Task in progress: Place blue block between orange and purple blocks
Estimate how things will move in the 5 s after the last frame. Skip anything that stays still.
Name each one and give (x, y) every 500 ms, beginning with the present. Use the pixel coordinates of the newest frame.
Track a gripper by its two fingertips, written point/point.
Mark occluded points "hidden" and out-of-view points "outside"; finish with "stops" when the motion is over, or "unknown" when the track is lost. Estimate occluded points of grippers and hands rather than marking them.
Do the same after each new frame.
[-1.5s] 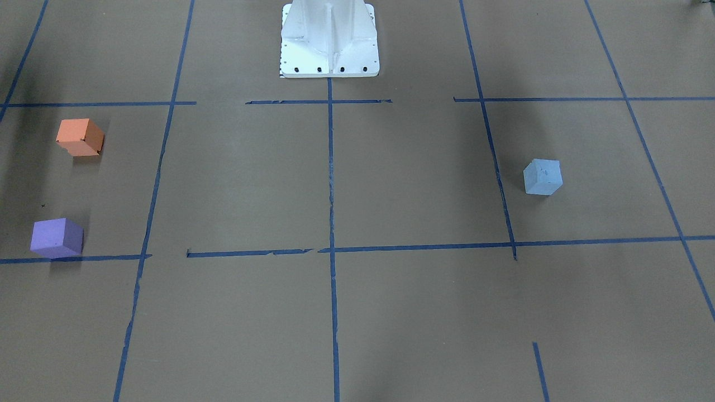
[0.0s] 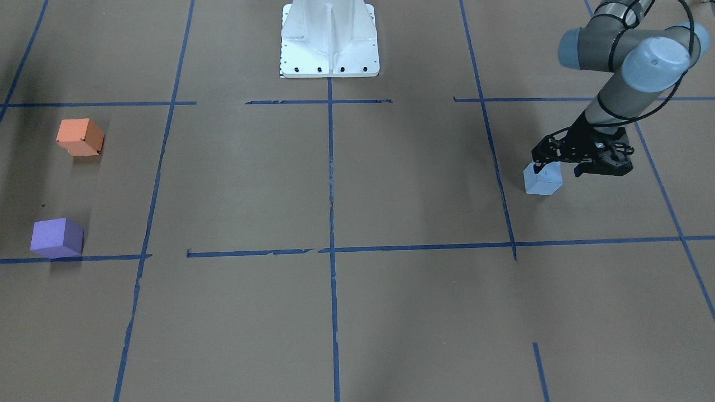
light blue block: (543, 176) (513, 180) (484, 185) (445, 186) (377, 178) (328, 173) stops
robot's left gripper: (565, 177)/(528, 175) (555, 183)/(519, 181) (527, 188)/(506, 187) (443, 189)/(423, 189) (348, 181)/(327, 182) (344, 180)/(313, 182) (363, 178)/(322, 180) (502, 186)/(456, 181) (711, 186)/(658, 176) outside outside
robot's right gripper: outside outside outside outside outside outside outside outside outside outside (144, 187)/(97, 200)

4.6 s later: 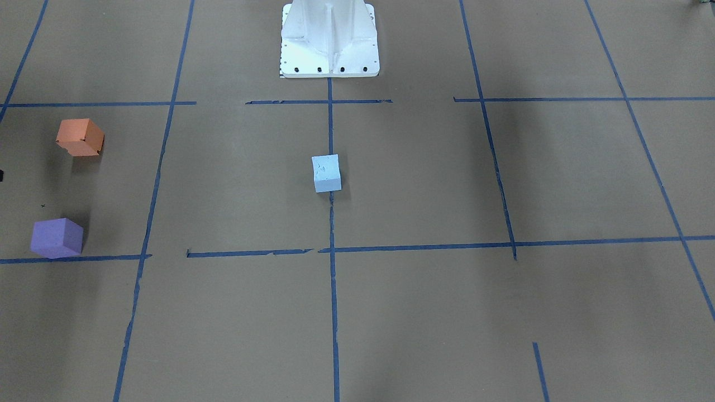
light blue block: (326, 173) (326, 173) (326, 173) (326, 173) (326, 173) (285, 177) (213, 183) (141, 189) (103, 189) (72, 189) (70, 194)
robot's right gripper: outside (168, 187)/(121, 199) (300, 186)/(258, 194) (349, 172)/(310, 180) (345, 178)/(308, 183) (344, 181)/(318, 185) (297, 196)/(274, 198) (168, 199)/(144, 200) (86, 182)/(63, 183) (80, 181)/(53, 183) (79, 179)/(38, 182)

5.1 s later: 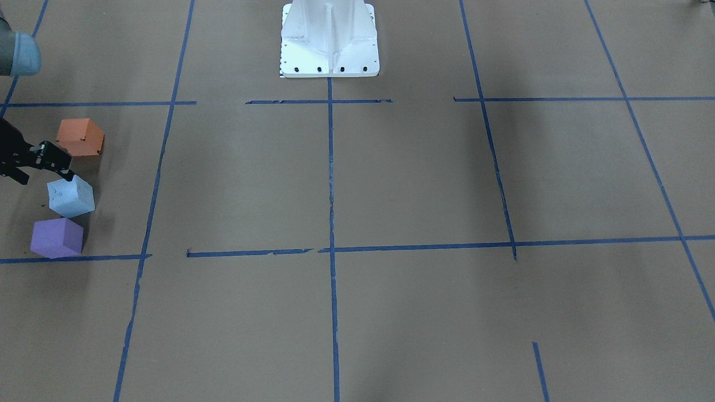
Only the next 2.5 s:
robot's right gripper: (71, 179)/(29, 182) outside outside outside stops

